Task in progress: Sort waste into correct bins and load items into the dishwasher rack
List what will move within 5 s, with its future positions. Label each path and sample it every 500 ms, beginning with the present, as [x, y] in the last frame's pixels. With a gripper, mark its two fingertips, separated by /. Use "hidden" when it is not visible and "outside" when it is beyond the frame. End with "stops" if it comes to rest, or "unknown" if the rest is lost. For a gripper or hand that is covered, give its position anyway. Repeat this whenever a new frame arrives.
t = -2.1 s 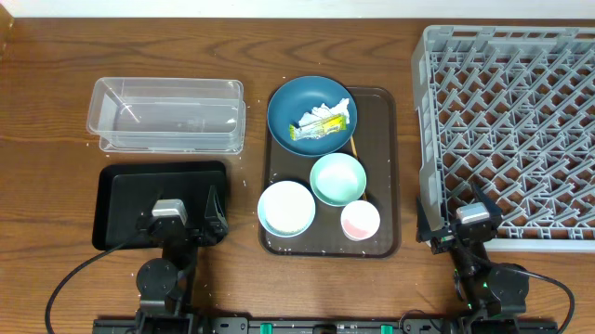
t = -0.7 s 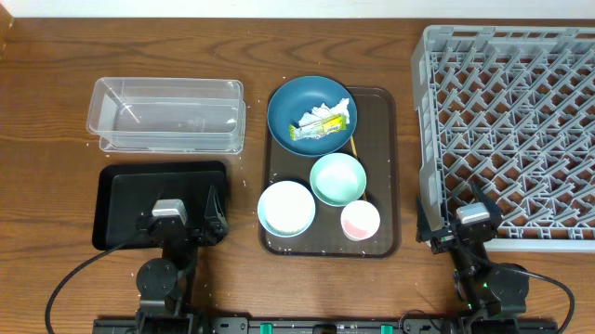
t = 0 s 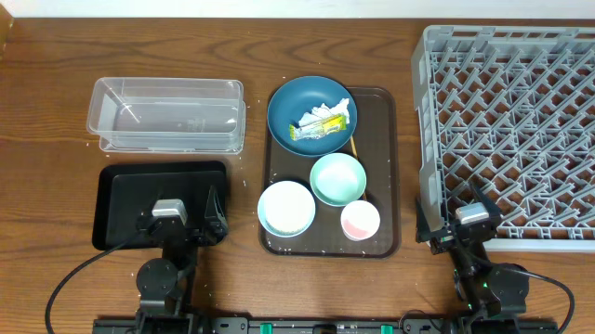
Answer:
yellow snack wrapper: [318, 127] [318, 127] [318, 127] [318, 127] [318, 127] [318, 127] [318, 127] [315, 124] [307, 117] hidden hidden
crumpled white napkin: [325, 113] [325, 113] [325, 113] [325, 113] [325, 113] [325, 113] [325, 113] [322, 109] [311, 97] [302, 97] [301, 97]
robot's left gripper: [164, 191]/[212, 189] [170, 193]/[217, 192] [169, 174]/[218, 172] [175, 181]/[224, 178] [188, 147]/[235, 147] [254, 95]/[296, 114] [287, 114]/[318, 134] [289, 122]/[315, 139] [300, 132]/[302, 133] [289, 105]/[290, 106] [210, 91]/[224, 94]
robot's right gripper: [417, 197]/[468, 183] [423, 190]/[478, 177] [439, 167]/[497, 158] [419, 149]/[469, 137] [412, 146]/[460, 133] stops

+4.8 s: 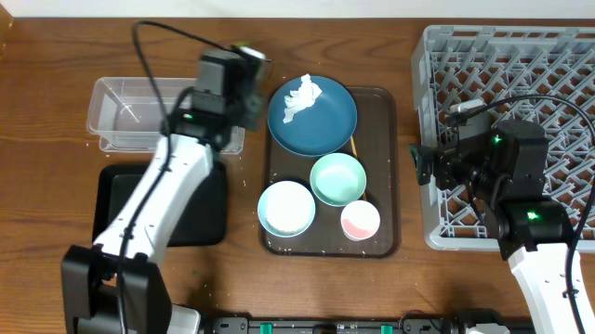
crumpled white napkin: [301, 97] [301, 97] [301, 97] [301, 96] [299, 96] [297, 100] [253, 109] [195, 117] hidden hidden [190, 120]
robot's left gripper: [242, 91]/[244, 92] [215, 90]/[237, 95] [269, 78]/[294, 89] [284, 110]/[304, 120] [292, 118]/[296, 120] [291, 109]/[291, 109] [225, 87]/[226, 87] [181, 102]/[200, 104] [218, 113]/[246, 118] [303, 163]/[327, 177] [336, 198]/[357, 217]
robot's right gripper: [411, 147]/[458, 133] [411, 147]/[458, 133] [411, 147]/[458, 133] [410, 148]/[457, 134] [409, 148]/[456, 135] [409, 148]/[456, 135] [409, 148]/[456, 135] [409, 148]/[456, 135] [409, 148]/[456, 135] [426, 142]/[476, 140] [429, 141]/[480, 141]

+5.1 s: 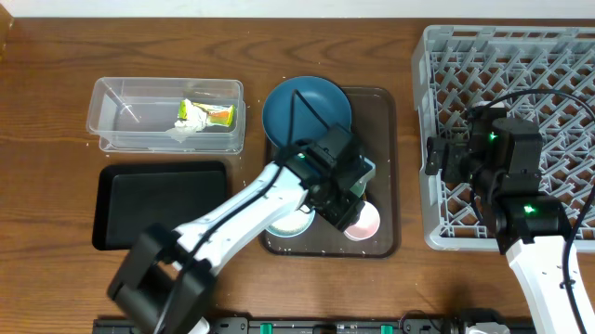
pink cup: [360, 220] [355, 226] [320, 122] [332, 124] [351, 138] [352, 138] [352, 138] [352, 137] [379, 132] [444, 120] [510, 108]
robot's left gripper: [337, 204]/[357, 221] [344, 214]/[345, 215] [301, 116]/[302, 116] [317, 126]/[318, 126] [337, 139]/[337, 139] [338, 140]/[339, 140] [338, 140]/[338, 139] [338, 139]/[338, 139] [327, 138]/[336, 135] [269, 150]/[290, 148] [244, 139]/[267, 138]
robot's right gripper: [429, 141]/[480, 141] [429, 141]/[480, 141] [418, 136]/[466, 132] [363, 161]/[380, 126] [354, 164]/[365, 123] [354, 162]/[363, 121] [354, 161]/[360, 123] [355, 157]/[359, 128] [359, 144]/[370, 124] [391, 135]/[413, 128] [491, 105]/[521, 112]

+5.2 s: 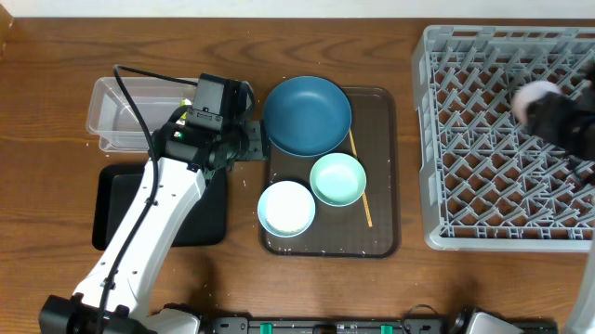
pink cup: [536, 103] [590, 146] [593, 178] [591, 184] [586, 188] [586, 188] hidden [586, 188] stops
robot's right gripper: [540, 109]/[569, 123] outside outside outside [590, 162]/outside [545, 117]/[572, 140] [420, 101]/[449, 99] [360, 144]/[382, 132] [356, 173]/[370, 166] [359, 173]/[368, 170] [363, 176]/[364, 176]

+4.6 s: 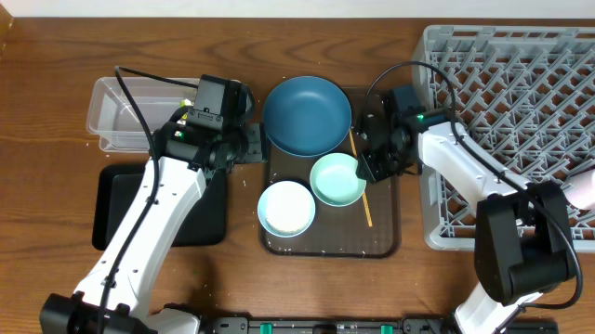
mint green bowl: [337, 179] [340, 180] [376, 143] [486, 55] [570, 14] hidden hidden hidden hidden hidden hidden
robot's right gripper: [359, 175]/[368, 171] [364, 175]/[364, 175] [383, 135]/[383, 135] [548, 45]/[548, 45] outside outside outside outside outside outside [567, 87]/outside

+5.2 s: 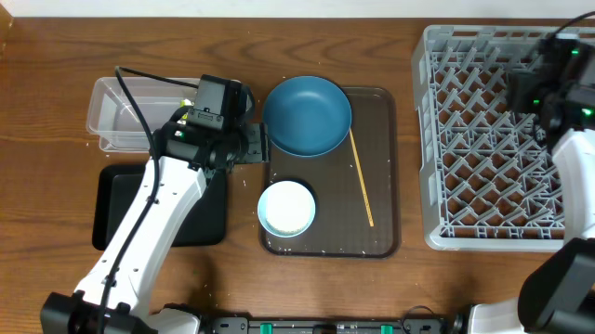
light blue bowl: [286, 209] [286, 209] [286, 209] [286, 209] [285, 207] [282, 203] [258, 191] [217, 175] [200, 173] stops
white rice: [287, 210] [287, 210] [287, 210] [287, 210] [286, 208] [283, 204] [258, 192] [215, 177] [197, 179] [193, 192] [190, 205]
robot's left gripper: [239, 143]/[268, 142] [238, 153]/[268, 152] [260, 169]/[289, 169] [298, 193]/[325, 195] [312, 206]/[319, 206] [313, 205]/[314, 205] [290, 187]/[291, 187] [235, 161]/[236, 160] [211, 162]/[211, 162] [193, 168]/[193, 168] [192, 164]/[192, 163]
robot's right gripper: [503, 78]/[535, 79] [385, 103]/[412, 95] [385, 108]/[414, 102] [407, 112]/[437, 110] stops

